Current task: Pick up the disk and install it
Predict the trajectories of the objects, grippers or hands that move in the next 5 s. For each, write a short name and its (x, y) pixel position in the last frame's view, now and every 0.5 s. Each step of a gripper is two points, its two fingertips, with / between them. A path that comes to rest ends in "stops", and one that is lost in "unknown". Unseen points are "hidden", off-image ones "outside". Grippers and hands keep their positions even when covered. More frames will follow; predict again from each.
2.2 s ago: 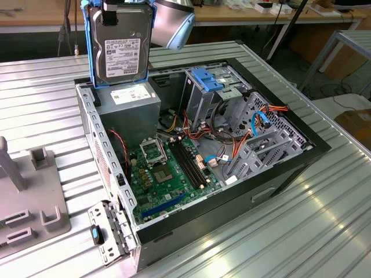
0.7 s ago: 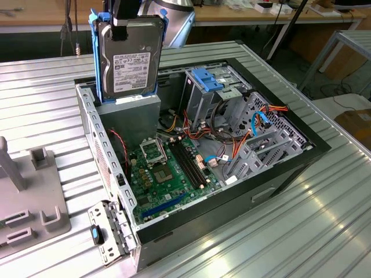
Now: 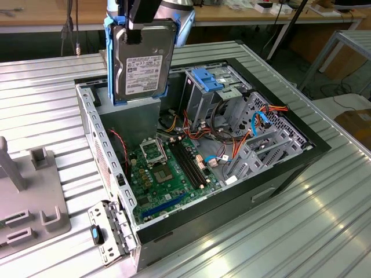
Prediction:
hard disk in blue caddy: (142, 61) (152, 66) (159, 72) (164, 78) (170, 87) (177, 94) (182, 94) (186, 93) (188, 94) (189, 94) (191, 94)
gripper: (130, 32)/(136, 42) (139, 33)/(146, 43) (146, 42)/(153, 53) (152, 50)/(159, 61) (162, 63)/(170, 76) (166, 65)/(175, 78) (175, 65)/(183, 77) (176, 64)/(185, 76) (180, 64)/(189, 76) stops

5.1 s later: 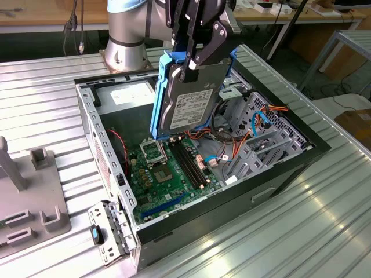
hard disk in blue caddy: (191, 94) (192, 94) (193, 94) (197, 93) (198, 93) (200, 95) (203, 99) (204, 103) (206, 106) (208, 109) (208, 109)
gripper: (182, 66)/(191, 78) (182, 66)/(191, 78) (183, 66)/(192, 78) (190, 65)/(199, 77) (190, 65)/(199, 77) (191, 66)/(200, 78) (195, 71)/(204, 83) (196, 75)/(206, 88) (199, 80)/(209, 93) stops

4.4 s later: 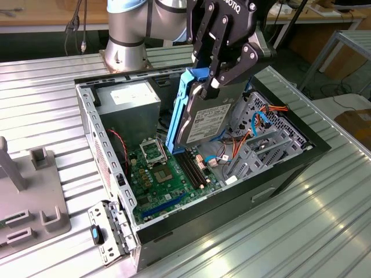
hard disk in blue caddy: (208, 109) (208, 109) (209, 110) (211, 111) (214, 111) (215, 113) (216, 114) (217, 115) (217, 116) (219, 117) (221, 117)
gripper: (201, 81)/(211, 94) (201, 82)/(211, 95) (201, 82)/(211, 95) (202, 81)/(212, 94) (206, 81)/(216, 94) (210, 86)/(220, 99) (211, 88)/(221, 101) (211, 88)/(221, 101) (211, 88)/(222, 101) (213, 90)/(223, 103) (215, 89)/(226, 103)

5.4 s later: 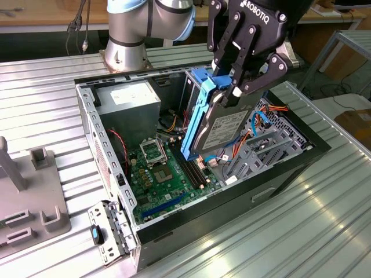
hard disk in blue caddy: (225, 116) (226, 116) (228, 116) (228, 115) (229, 115) (229, 115) (230, 115) (231, 113) stops
gripper: (219, 88)/(230, 102) (220, 88)/(231, 101) (222, 88)/(233, 101) (223, 88)/(233, 101) (223, 88)/(234, 101) (223, 88)/(234, 101) (225, 87)/(235, 100) (226, 85)/(237, 98) stops

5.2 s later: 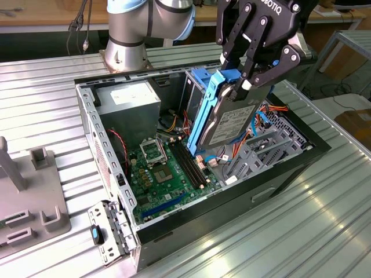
hard disk in blue caddy: (232, 111) (235, 110) (246, 108) (252, 106) (257, 105) (260, 104) (263, 103) (266, 102) (269, 102) (272, 101) (274, 100)
gripper: (227, 82)/(238, 96) (228, 83)/(239, 96) (242, 81)/(253, 93) (251, 79)/(262, 91) (255, 78)/(266, 90) (256, 78)/(267, 90) (262, 77)/(273, 88) (266, 76)/(278, 87) (270, 75)/(281, 87) (272, 75)/(283, 86) (276, 74)/(287, 85)

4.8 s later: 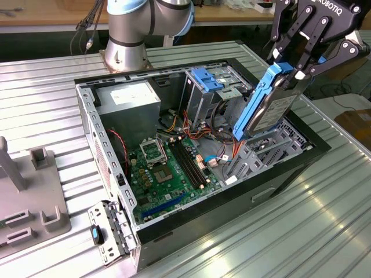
hard disk in blue caddy: (274, 100) (275, 100) (275, 100) (279, 99) (283, 98) (285, 101) (288, 103) (287, 104) (287, 105) (286, 107) (285, 110)
gripper: (276, 74)/(287, 85) (277, 74)/(288, 85) (277, 74)/(288, 85) (277, 74)/(289, 85) (286, 72)/(297, 83) (293, 73)/(305, 84) (293, 78)/(304, 89) (293, 79)/(304, 90) (292, 81)/(303, 91) (291, 83)/(301, 93) (289, 86)/(299, 96)

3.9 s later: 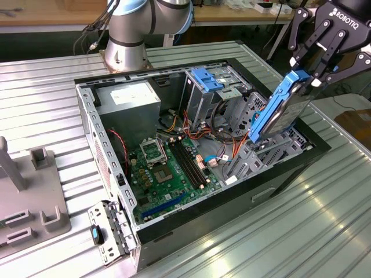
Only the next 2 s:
hard disk in blue caddy: (287, 105) (286, 107) (285, 109) (284, 111) (283, 114)
gripper: (292, 80)/(303, 91) (291, 82)/(302, 93) (289, 85)/(300, 96) (290, 88)/(301, 99) (289, 90)/(300, 101)

